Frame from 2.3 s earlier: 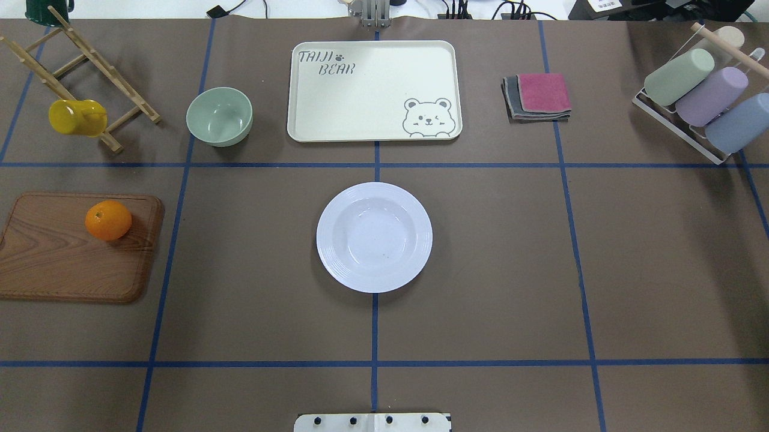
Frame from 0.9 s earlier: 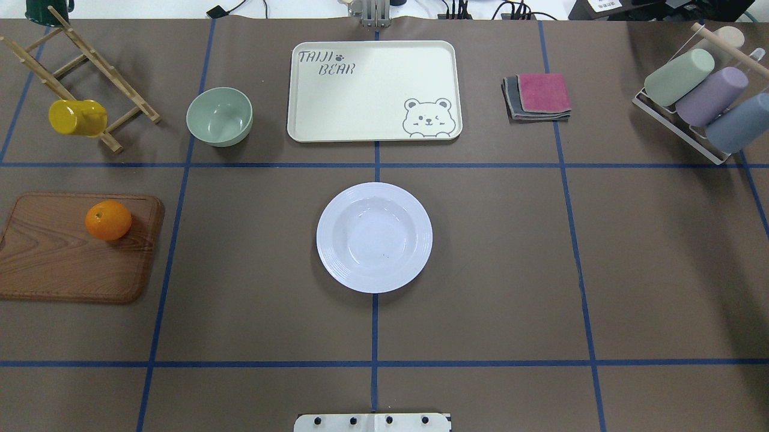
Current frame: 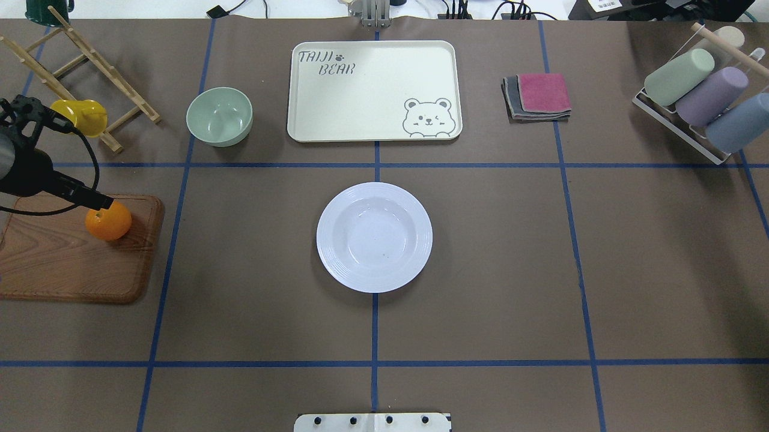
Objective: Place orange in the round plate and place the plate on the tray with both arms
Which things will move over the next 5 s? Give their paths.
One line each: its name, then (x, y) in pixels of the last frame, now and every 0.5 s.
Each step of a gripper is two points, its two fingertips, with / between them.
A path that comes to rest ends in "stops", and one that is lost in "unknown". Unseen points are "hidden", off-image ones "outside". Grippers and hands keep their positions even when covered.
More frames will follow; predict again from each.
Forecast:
orange: (108, 220) (108, 220) (110, 219) (138, 204) (169, 187) (270, 190) (348, 205) (371, 226) (378, 239) stops
robot's left gripper: (71, 184)/(109, 203) (85, 200)/(120, 219) (90, 210)/(124, 229) (100, 217)/(128, 233) (153, 188)/(185, 200) (260, 186)/(297, 194) (335, 207)/(373, 213) (352, 226)/(389, 231) (356, 241)/(398, 248) (332, 207)/(378, 216) (182, 127)/(227, 147)
robot's right gripper: outside outside outside outside outside outside (725, 155)/(763, 170) (688, 149)/(718, 174) (647, 146)/(674, 174) (599, 137)/(624, 170) (538, 156)/(558, 192)

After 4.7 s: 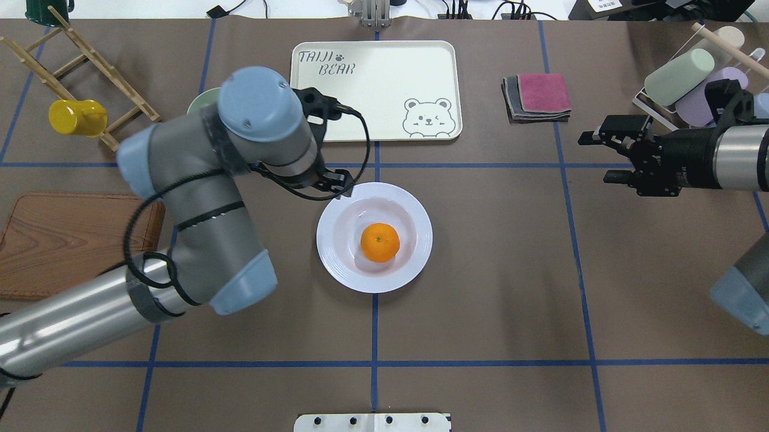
orange: (380, 242) (380, 242) (380, 242) (380, 242) (380, 242) (380, 242) (380, 242) (380, 236) (378, 223) (378, 179) (385, 126)
white round plate: (374, 238) (374, 238) (374, 238) (374, 238) (374, 238) (374, 238) (374, 238) (373, 233) (370, 223) (375, 189) (387, 141)
robot's left gripper: (289, 181)/(334, 193) (114, 102)/(158, 126) outside outside outside stops
robot's right gripper: (580, 141)/(603, 175) (515, 169)/(533, 205) (478, 215)/(493, 250) (454, 246)/(467, 280) (434, 255)/(446, 289) (415, 247)/(430, 279) (407, 246)/(419, 272) (408, 247)/(414, 262) (409, 241)/(411, 246) (415, 207)/(415, 209) (425, 148)/(425, 150)

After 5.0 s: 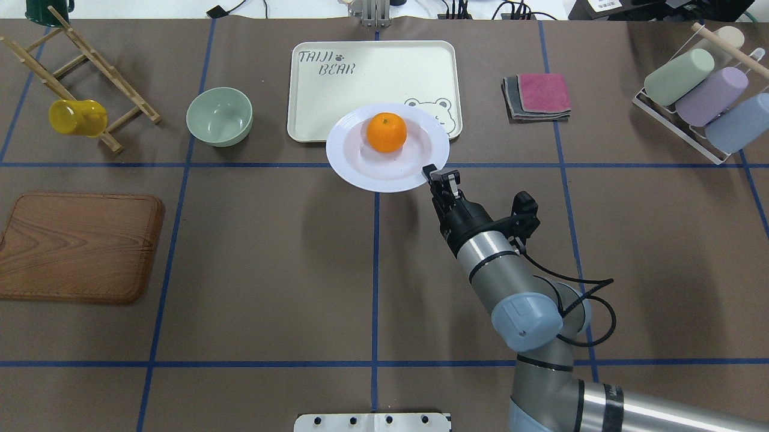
orange: (386, 132) (382, 80) (379, 61) (381, 65) stops
white round plate: (388, 148) (381, 93) (377, 72) (378, 76) stops
robot's right gripper: (427, 153)/(427, 155) (410, 96)/(410, 97) (399, 79)/(402, 93) (394, 93)/(417, 127) (457, 100)/(496, 121) (584, 88)/(632, 94) (744, 120)/outside outside outside outside outside

